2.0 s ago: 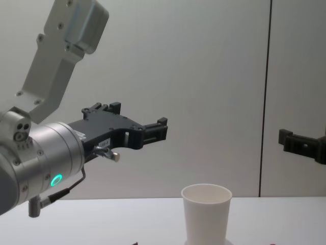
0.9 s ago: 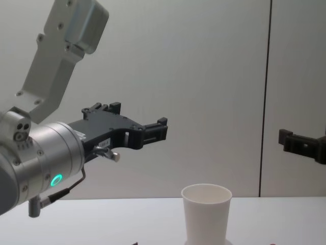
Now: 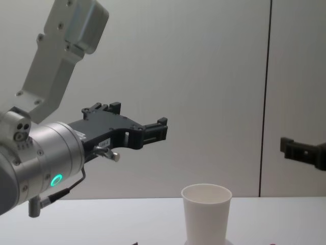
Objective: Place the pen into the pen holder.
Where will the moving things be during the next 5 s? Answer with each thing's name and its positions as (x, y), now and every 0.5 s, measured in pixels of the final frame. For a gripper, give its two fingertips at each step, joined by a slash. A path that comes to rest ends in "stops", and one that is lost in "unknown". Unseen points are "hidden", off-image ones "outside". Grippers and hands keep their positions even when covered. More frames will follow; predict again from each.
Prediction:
black marker with red ends: (273, 244) (273, 244) (273, 244) (273, 244) hidden hidden (273, 244) (271, 244) (272, 238) (277, 222) (274, 190)
right gripper: (284, 144)/(325, 141) (295, 174)/(325, 173) (302, 214)/(325, 216) (287, 237)/(325, 240) (272, 244)/(316, 244) (267, 244)/(310, 244) (266, 244)/(305, 244) (270, 244)/(294, 244) (273, 235)/(283, 235) (267, 209)/(277, 208) (260, 175)/(270, 173)

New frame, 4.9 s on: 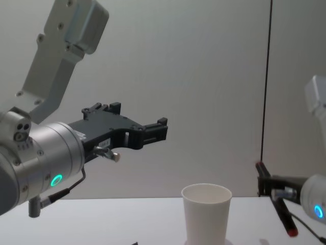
black marker with red ends: (276, 199) (267, 156) (243, 127) (226, 135) (209, 144) (197, 152) (192, 161) (205, 188) (207, 200) (203, 200) (210, 201)
right gripper: (261, 183)/(271, 182) (254, 141)/(265, 138) (231, 111)/(242, 108) (214, 120)/(224, 117) (196, 129)/(206, 126) (184, 139)/(193, 135) (178, 149)/(188, 144) (172, 151)/(192, 143) (169, 151)/(200, 140) (178, 143)/(216, 132) (213, 131)/(254, 125)

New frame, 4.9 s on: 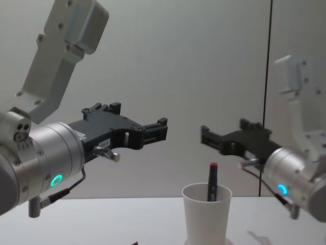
left gripper: (116, 106)/(164, 122) (116, 106)/(164, 122) (116, 106)/(164, 122) (116, 106)/(164, 122) (109, 130)/(155, 140) (101, 158)/(146, 164) (96, 191)/(139, 194) (95, 213)/(137, 216) (96, 227)/(136, 229) (97, 242)/(136, 242) (99, 244)/(138, 244)
right gripper: (204, 131)/(243, 124) (251, 133)/(295, 131) (274, 142)/(310, 140) (297, 150)/(325, 149) (301, 151)/(325, 150) stops

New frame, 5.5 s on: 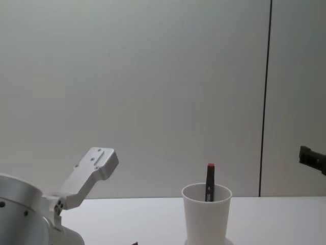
black and clear ballpoint pen: (135, 244) (137, 244) (139, 244) (136, 244) (126, 243) (113, 229) (108, 195) (124, 156) (146, 121) (179, 96) (204, 84)
left gripper: (102, 244)/(140, 244) (106, 244)/(138, 244) (110, 244)/(135, 244) (117, 244)/(124, 244) (114, 244)/(120, 244) (108, 232)/(115, 233) (104, 199)/(112, 202) (117, 160)/(125, 163) (137, 126)/(145, 130) (167, 103)/(175, 107) (190, 92)/(198, 97)

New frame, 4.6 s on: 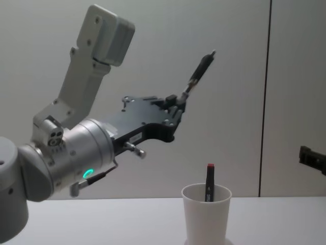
black and clear ballpoint pen: (186, 93) (205, 83) (213, 80) (217, 78) (218, 77) (218, 77) (218, 77) (218, 77) (218, 77) (220, 74) (225, 72)
left gripper: (173, 99)/(182, 103) (191, 92)/(200, 96) (198, 89)/(206, 94) (202, 87)/(211, 92) (203, 86)/(211, 91) (203, 86)/(211, 91) (203, 86)/(211, 91) (203, 86)/(211, 91) (203, 86)/(211, 91) (202, 85)/(214, 93) (196, 81)/(224, 98)
right gripper: (303, 152)/(325, 151) (298, 147)/(325, 146) (288, 136)/(325, 134) (280, 108)/(324, 110) (277, 58)/(318, 67) (260, 37)/(299, 50) (235, 36)/(275, 49) (220, 40)/(256, 52) (223, 45)/(243, 51) (228, 45)/(238, 47) (231, 42)/(241, 44)

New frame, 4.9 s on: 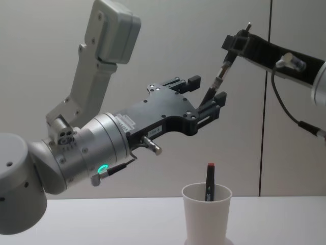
black marker with red ends: (209, 202) (209, 202) (209, 202) (209, 202) (209, 202) (209, 202) (209, 202) (208, 202) (204, 202) stops
black and clear ballpoint pen: (223, 72) (235, 71) (247, 71) (265, 77) (268, 93) (259, 110) (245, 129) (226, 175) (208, 208) (203, 213) (203, 213)
left gripper: (197, 81)/(223, 97) (193, 79)/(226, 100) (190, 78)/(229, 102) stops
right gripper: (229, 42)/(239, 44) (239, 43)/(250, 44) (250, 43)/(260, 44) (266, 51)/(277, 52) (268, 68)/(280, 68) (259, 85)/(271, 85) (244, 106)/(255, 105) (228, 124)/(242, 122) (214, 132)/(240, 129) (207, 134)/(244, 130) (207, 134)/(244, 130)

